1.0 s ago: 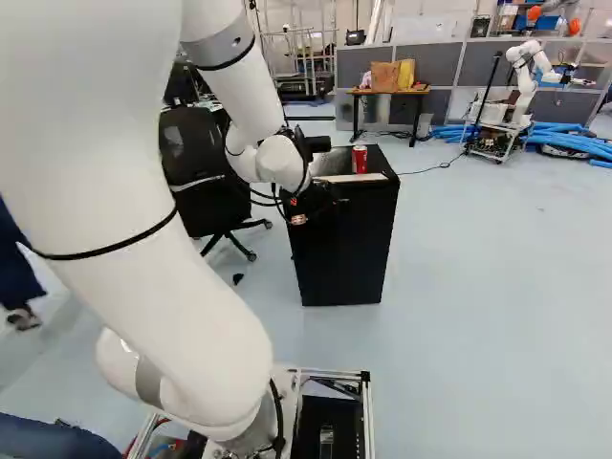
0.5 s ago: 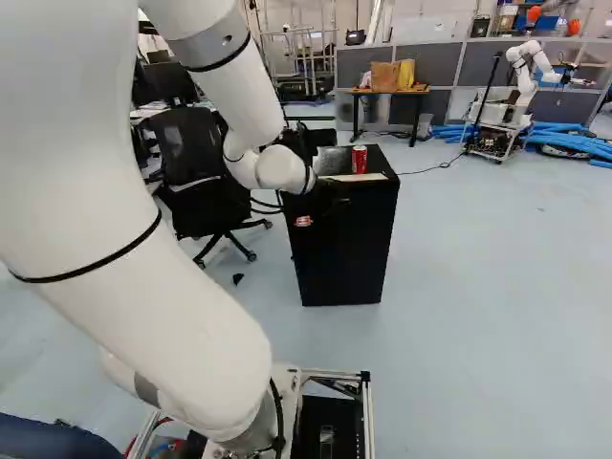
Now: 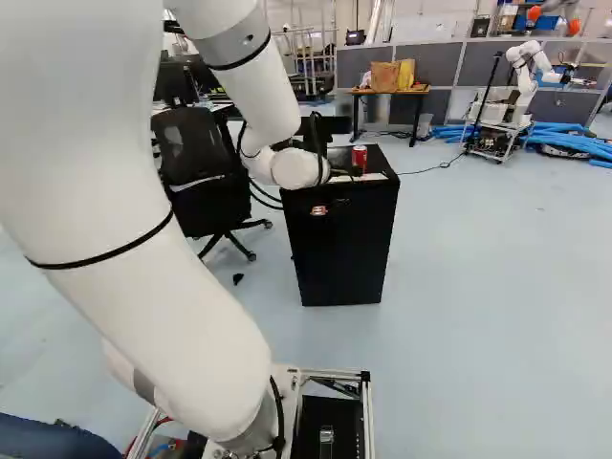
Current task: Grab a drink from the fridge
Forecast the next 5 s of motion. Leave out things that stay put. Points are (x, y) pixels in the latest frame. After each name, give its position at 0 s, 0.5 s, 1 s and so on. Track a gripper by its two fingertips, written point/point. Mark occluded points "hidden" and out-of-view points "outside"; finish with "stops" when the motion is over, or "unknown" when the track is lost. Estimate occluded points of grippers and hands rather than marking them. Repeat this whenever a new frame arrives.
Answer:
red soda can: (360, 160) (360, 160) (360, 160) (360, 160) (360, 160) (360, 160) (360, 160) (361, 159) (362, 155) (362, 148) (355, 147)
black robot gripper: (333, 168)/(361, 172) (343, 161)/(371, 164) (348, 158)/(376, 161) (350, 158)/(378, 160) (351, 158)/(380, 160) (352, 158)/(380, 160) (351, 159)/(378, 161) (353, 160)/(372, 162) (355, 156)/(371, 158) (355, 150)/(372, 152) (348, 149)/(365, 151)

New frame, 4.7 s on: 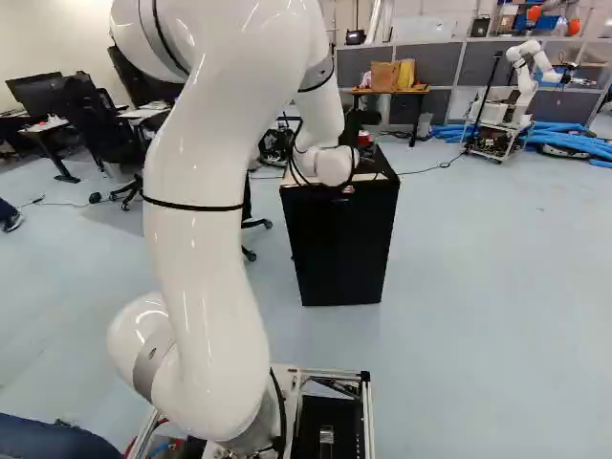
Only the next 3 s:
red soda can: (362, 145) (351, 149) (339, 152) (327, 156) (307, 172) (292, 190) (286, 200)
black robot gripper: (355, 147)/(372, 149) (343, 151)/(361, 153) (331, 154)/(350, 156) (319, 158)/(339, 160) (297, 173)/(320, 176) (281, 192)/(305, 194) (274, 201)/(298, 203)

